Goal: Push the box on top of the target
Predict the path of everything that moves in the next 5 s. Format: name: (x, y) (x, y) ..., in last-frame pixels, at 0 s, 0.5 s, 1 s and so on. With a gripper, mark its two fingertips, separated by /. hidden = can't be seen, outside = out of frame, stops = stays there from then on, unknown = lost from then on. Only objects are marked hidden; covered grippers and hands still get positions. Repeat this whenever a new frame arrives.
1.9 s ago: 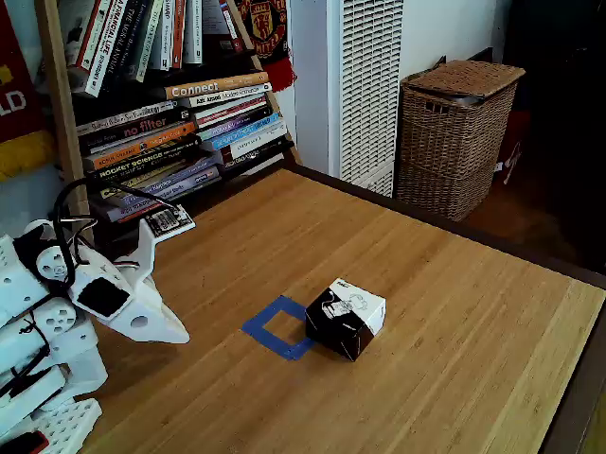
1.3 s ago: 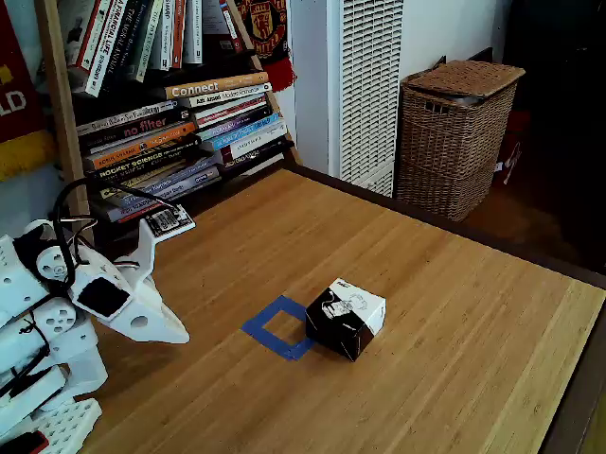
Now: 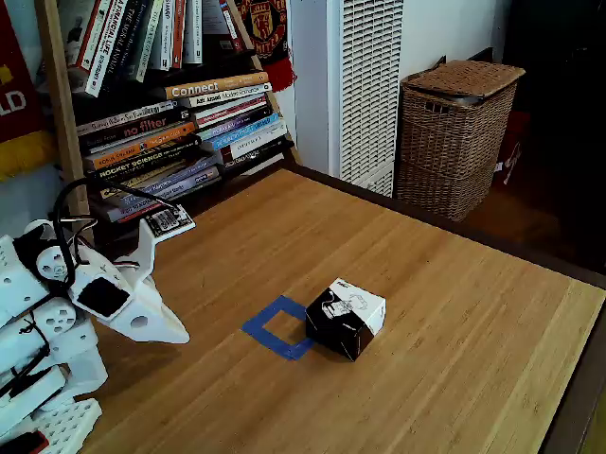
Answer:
gripper: (185, 343)/(185, 343) (192, 342)/(192, 342) (207, 329)/(207, 329) (218, 287)/(218, 287) (265, 253)/(265, 253) (320, 263)/(320, 263) (369, 281)/(369, 280) (409, 299)/(410, 299) (419, 319)/(419, 318) (414, 318)/(414, 318) (403, 325)/(403, 324)

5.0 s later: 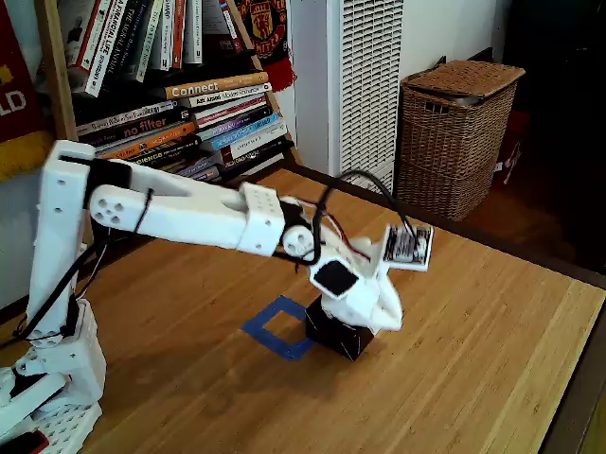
black and white box: (346, 319) (344, 318) (328, 314) (316, 309) (310, 307) (308, 305) stops
gripper: (403, 325)/(403, 324) (393, 326)/(393, 326) (377, 335)/(377, 335) (362, 341)/(362, 341) (350, 335)/(350, 335) (346, 328)/(346, 328) (384, 281)/(384, 281) (375, 243)/(375, 243) (360, 253)/(360, 253) (355, 263)/(355, 262) (339, 291)/(338, 291)

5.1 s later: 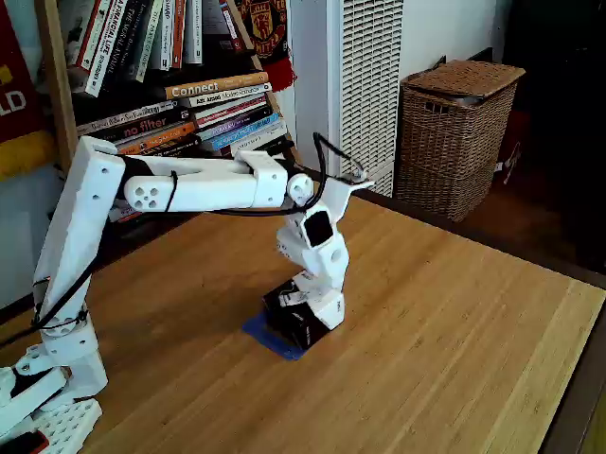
black and white box: (304, 309) (302, 310) (296, 315) (289, 319) stops
gripper: (336, 295)/(336, 295) (336, 291)/(335, 291) (327, 297)/(327, 297) (321, 297)/(321, 297) (357, 245)/(357, 245) (322, 251)/(322, 250) (276, 208)/(276, 208) (231, 242)/(231, 242) (223, 261)/(223, 260) (226, 299)/(226, 299) (228, 307)/(228, 307)

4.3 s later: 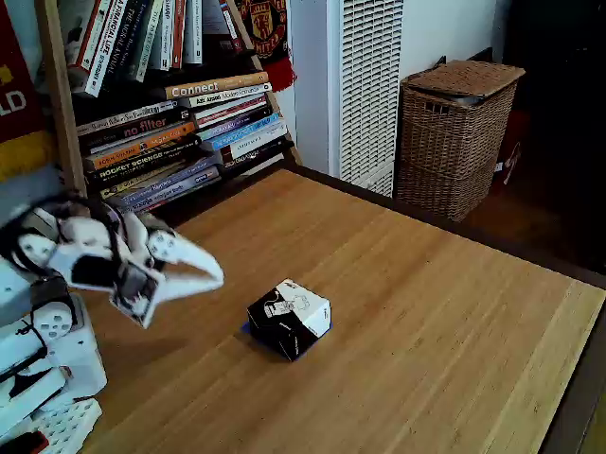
gripper: (224, 284)/(224, 284) (228, 306)/(228, 306) (218, 320)/(218, 320) (206, 330)/(207, 330) stops

